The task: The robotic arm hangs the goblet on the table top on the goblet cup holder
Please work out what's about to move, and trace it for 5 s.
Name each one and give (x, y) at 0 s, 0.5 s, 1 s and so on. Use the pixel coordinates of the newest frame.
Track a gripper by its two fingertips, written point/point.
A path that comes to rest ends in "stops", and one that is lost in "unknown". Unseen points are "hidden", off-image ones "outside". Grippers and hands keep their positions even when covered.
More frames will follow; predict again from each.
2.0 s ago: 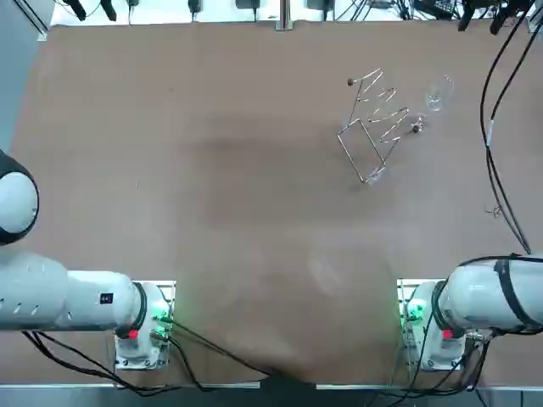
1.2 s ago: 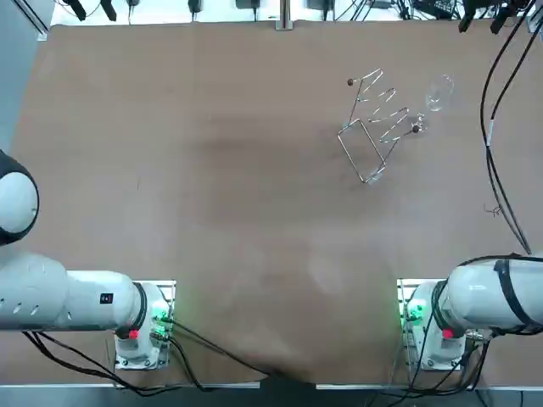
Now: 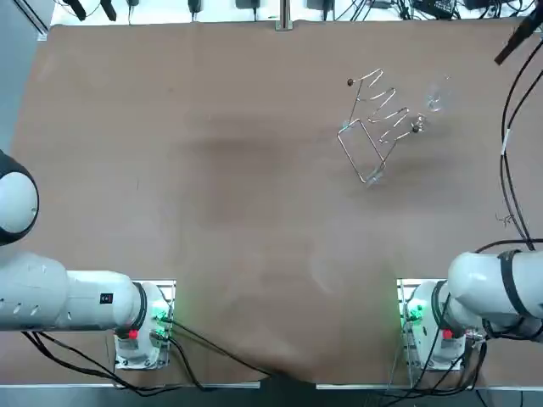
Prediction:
right gripper: (504, 53)/(497, 63) (495, 64)/(493, 84) (475, 75)/(478, 98) (460, 80)/(462, 104) (448, 86)/(450, 111) (440, 90)/(442, 115) (434, 94)/(436, 119) (429, 96)/(431, 121) (425, 97)/(427, 122) (422, 97)/(423, 122) (419, 98)/(422, 121)

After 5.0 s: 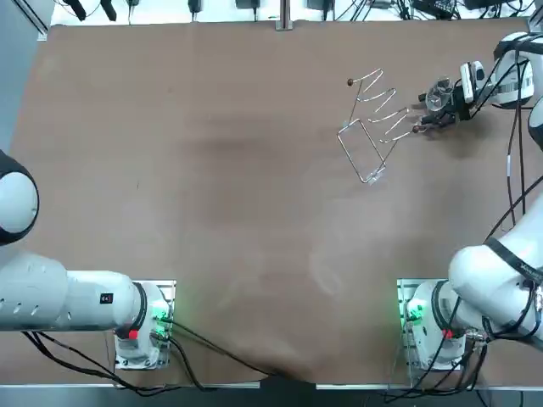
clear glass goblet: (433, 102) (433, 102) (433, 102) (432, 100) (432, 99) (434, 97) (435, 94) (442, 86) (455, 56) (459, 41) (457, 29)
right gripper: (419, 98)/(422, 121) (418, 98)/(421, 121) (417, 101)/(419, 119) (417, 102)/(418, 117) (417, 103)/(418, 116) (419, 103)/(419, 114) (420, 103)/(421, 112) (426, 94)/(428, 103) (441, 70)/(444, 79) (454, 53)/(453, 60) (462, 39)/(460, 45)

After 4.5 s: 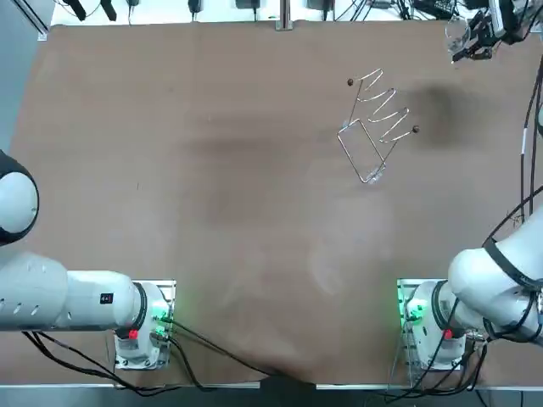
clear glass goblet: (459, 41) (457, 29) (455, 18) (454, 22) (453, 31) (448, 44) (442, 58) (444, 59) (435, 58) (427, 59) (420, 57)
right gripper: (454, 53)/(453, 60) (462, 39)/(460, 45) (470, 25)/(467, 30) (473, 27)/(470, 32) (474, 35)/(471, 40) (469, 47)/(466, 52) (462, 60)/(458, 65) (458, 62)/(455, 67) (445, 63)/(441, 66) (433, 64)/(428, 67) (423, 62)/(418, 64)

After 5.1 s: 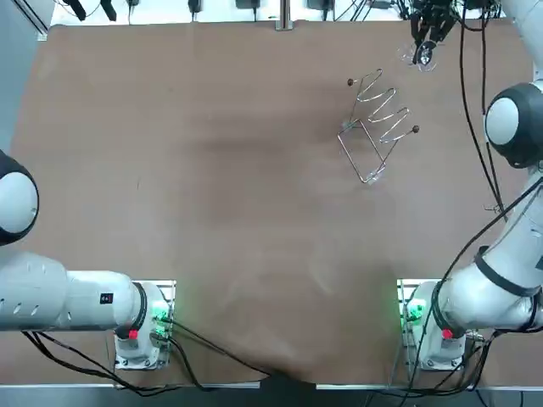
clear glass goblet: (418, 57) (411, 61) (404, 65) (397, 67) (393, 69) (388, 70) (384, 69) (384, 68) stops
right gripper: (421, 62)/(415, 64) (414, 64)/(408, 66) (406, 67)/(400, 69) (399, 70)/(393, 71) (394, 71)/(388, 72) (389, 73)/(383, 73) (385, 72)/(379, 72) (384, 70)/(378, 71) stops

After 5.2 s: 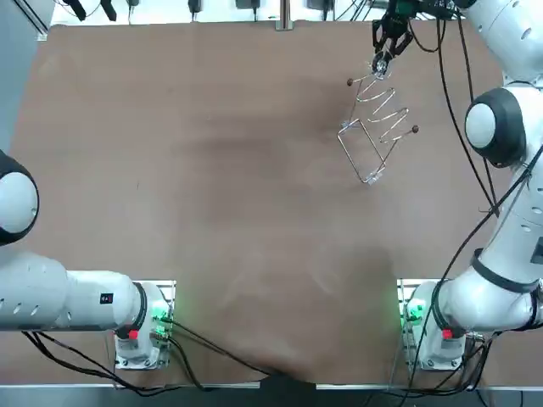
clear glass goblet: (379, 67) (378, 67) (382, 71) (382, 75) (381, 77) (379, 78) (381, 78) (380, 81) (375, 83) (373, 85) (372, 88)
right gripper: (380, 70)/(374, 70) (378, 70)/(372, 70) (383, 74)/(377, 74) (383, 78)/(377, 78) (381, 79)/(375, 79) (380, 80)/(374, 80) (382, 81)/(376, 81) (381, 84)/(375, 84) (376, 85)/(370, 85) (374, 88)/(368, 87) (373, 90)/(367, 89)

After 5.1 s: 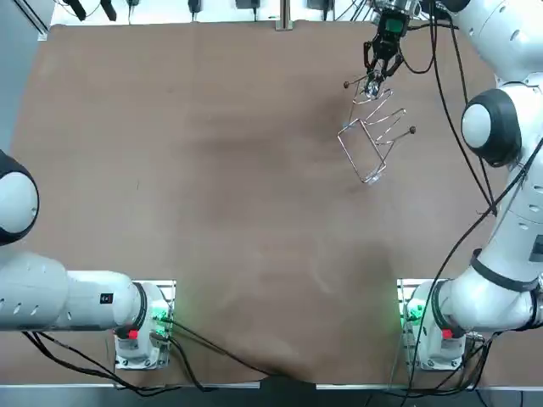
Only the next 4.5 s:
right gripper: (372, 91)/(367, 89) (378, 90)/(367, 87) (386, 89)/(363, 82) (392, 84)/(369, 75) (400, 73)/(377, 63) (414, 59)/(390, 50) (437, 36)/(412, 31) (454, 19)/(428, 16) outside outside

